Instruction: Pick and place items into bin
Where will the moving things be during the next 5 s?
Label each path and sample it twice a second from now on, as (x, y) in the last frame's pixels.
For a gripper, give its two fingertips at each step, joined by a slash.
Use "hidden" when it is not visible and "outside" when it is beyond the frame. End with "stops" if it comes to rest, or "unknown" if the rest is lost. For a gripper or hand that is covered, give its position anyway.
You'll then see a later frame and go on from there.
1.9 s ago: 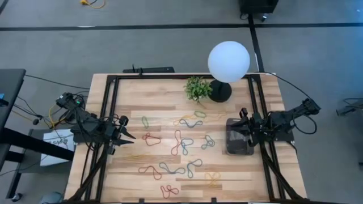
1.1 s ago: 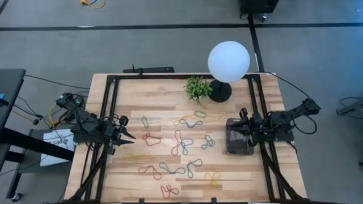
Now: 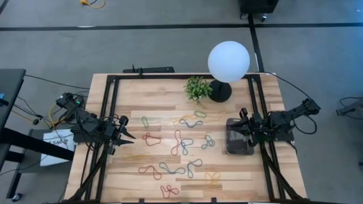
red rubber band: (151, 139) (151, 139) (151, 139) (151, 139) (151, 139) (151, 139) (151, 139) (151, 139) (153, 138) (159, 136) (165, 134)
robot's left gripper: (135, 139)/(134, 142) (135, 139)/(134, 142) (136, 136)/(135, 139) (140, 124)/(140, 126) (139, 116)/(140, 119) (140, 119)/(141, 121) (147, 128)/(147, 130) (149, 135)/(149, 137) (150, 135)/(150, 135) (164, 133)/(164, 133) (164, 133)/(164, 133)
robot's right gripper: (230, 128)/(230, 127) (230, 128)/(230, 127) (230, 128)/(230, 127) (230, 128)/(230, 127) (231, 128)/(230, 126) (227, 118)/(227, 116) (203, 115)/(203, 113) (197, 111)/(197, 109) (196, 112)/(197, 110) (190, 111)/(191, 110) (176, 117)/(176, 115)

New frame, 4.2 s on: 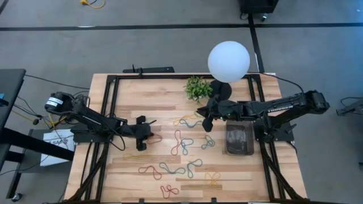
red rubber band: (154, 138) (163, 135) (165, 134) (165, 134) (165, 134) (166, 133) (168, 132) (171, 131) (175, 130) hidden hidden
robot's left gripper: (155, 135)/(155, 135) (166, 133)/(166, 133) (164, 131)/(164, 131) (165, 130)/(165, 130) (167, 132)/(167, 132) (167, 132)/(167, 132) (167, 130)/(167, 130) (167, 130)/(167, 130) (166, 125)/(166, 128) stops
robot's right gripper: (196, 112)/(197, 110) (182, 113)/(183, 111) (174, 122)/(174, 121) (169, 131)/(169, 129) (170, 132)/(170, 130) (168, 131)/(168, 129) (168, 132)/(168, 129) (168, 130)/(168, 130) (172, 126)/(172, 126) (196, 119)/(196, 119) (236, 128)/(236, 128)

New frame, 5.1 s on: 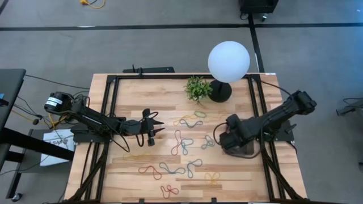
robot's left gripper: (164, 124)/(165, 128) (164, 124)/(165, 128) (149, 108)/(151, 112) (129, 102)/(131, 106) (138, 112)/(139, 116) (136, 111)/(137, 116) (136, 113)/(136, 118) (141, 118)/(141, 122) (142, 115)/(143, 119) (139, 108)/(141, 111) (149, 118)/(150, 121)
robot's right gripper: (236, 130)/(236, 129) (237, 135)/(240, 133) (237, 130)/(239, 128) (228, 120)/(230, 118) (227, 129)/(227, 126) (236, 127)/(235, 124) (235, 132)/(233, 129) (233, 131)/(231, 128) (233, 130)/(232, 127) (234, 129)/(233, 126) (235, 119)/(234, 116)

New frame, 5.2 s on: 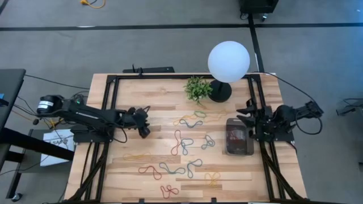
robot's left gripper: (148, 122)/(150, 125) (146, 125)/(148, 128) (148, 125)/(148, 125) (171, 133)/(171, 133) (172, 137)/(172, 137) (172, 132)/(172, 132) (173, 131)/(173, 131) (172, 129)/(172, 129) (171, 124)/(171, 126) (166, 124)/(167, 127) (166, 125)/(167, 127)
robot's right gripper: (237, 115)/(236, 111) (228, 117)/(228, 108) (214, 124)/(214, 116) (198, 127)/(199, 118) (174, 134)/(173, 125) (172, 141)/(171, 131) (172, 138)/(171, 132) (172, 133)/(172, 132) (177, 118)/(177, 118) (211, 112)/(211, 112) (231, 122)/(231, 122)

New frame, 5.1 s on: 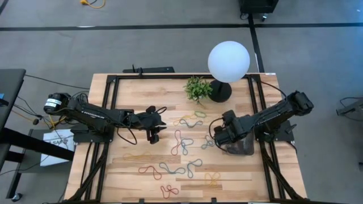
robot's right gripper: (230, 124)/(230, 124) (232, 130)/(232, 130) (232, 130)/(235, 129) (215, 122)/(218, 120) (202, 117)/(204, 114) (198, 118)/(199, 116) (197, 117)/(199, 115) (197, 118)/(197, 118) (213, 120)/(213, 120) (224, 130)/(224, 130) (240, 129)/(240, 129)

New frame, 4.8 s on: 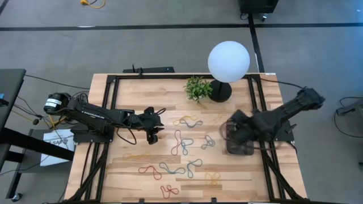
robot's right gripper: (239, 125)/(239, 125) (240, 132)/(241, 132) (238, 133)/(240, 132) (219, 126)/(220, 123) (208, 121)/(210, 119) (192, 125)/(193, 123) (189, 129)/(189, 127) (190, 126)/(190, 126) (217, 123)/(217, 123) (242, 129)/(242, 129) (243, 131)/(244, 130)

